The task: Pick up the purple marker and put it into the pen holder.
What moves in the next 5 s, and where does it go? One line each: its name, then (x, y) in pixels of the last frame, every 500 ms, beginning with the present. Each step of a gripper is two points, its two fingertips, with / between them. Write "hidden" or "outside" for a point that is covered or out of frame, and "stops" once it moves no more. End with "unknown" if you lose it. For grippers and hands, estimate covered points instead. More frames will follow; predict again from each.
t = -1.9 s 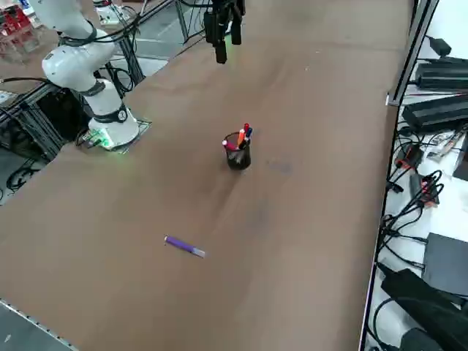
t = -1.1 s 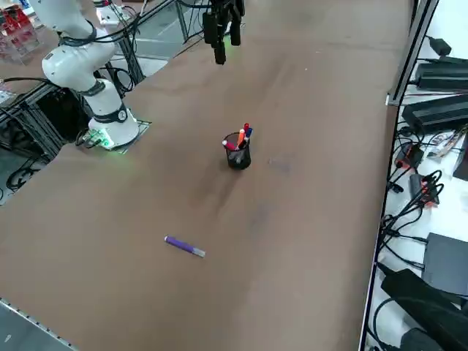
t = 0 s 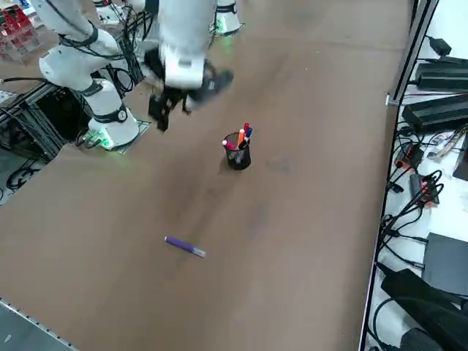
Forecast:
purple marker: (184, 246) (184, 246) (184, 246) (184, 246) (184, 246) (187, 236) (191, 226) (198, 202) (208, 165) (218, 134) (223, 125)
gripper: (162, 128)/(187, 111) (171, 211)/(191, 188) (193, 250)/(210, 226) (189, 257)/(207, 234) (188, 261)/(201, 244) (195, 255)/(200, 250) (199, 245)/(202, 241) (206, 198)/(209, 195) (216, 158)/(220, 156) (221, 142)/(225, 142) (221, 132)/(226, 133)

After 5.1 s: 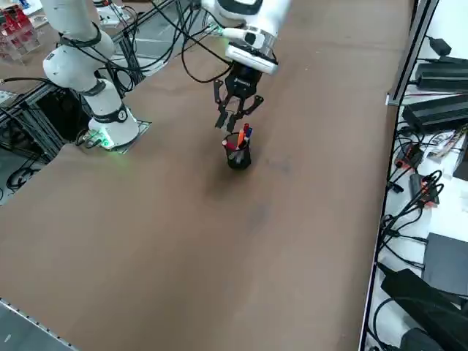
purple marker: (224, 122) (228, 122) (231, 122) (234, 131) (236, 147) (235, 151) stops
gripper: (222, 130)/(226, 132) (222, 118)/(226, 120) (228, 114)/(232, 116) (229, 113)/(233, 115) (219, 109)/(235, 117) (218, 103)/(241, 116) (226, 91)/(251, 107) (221, 94)/(248, 104) (223, 100)/(248, 95) (233, 91)/(252, 75) (246, 58)/(255, 41)

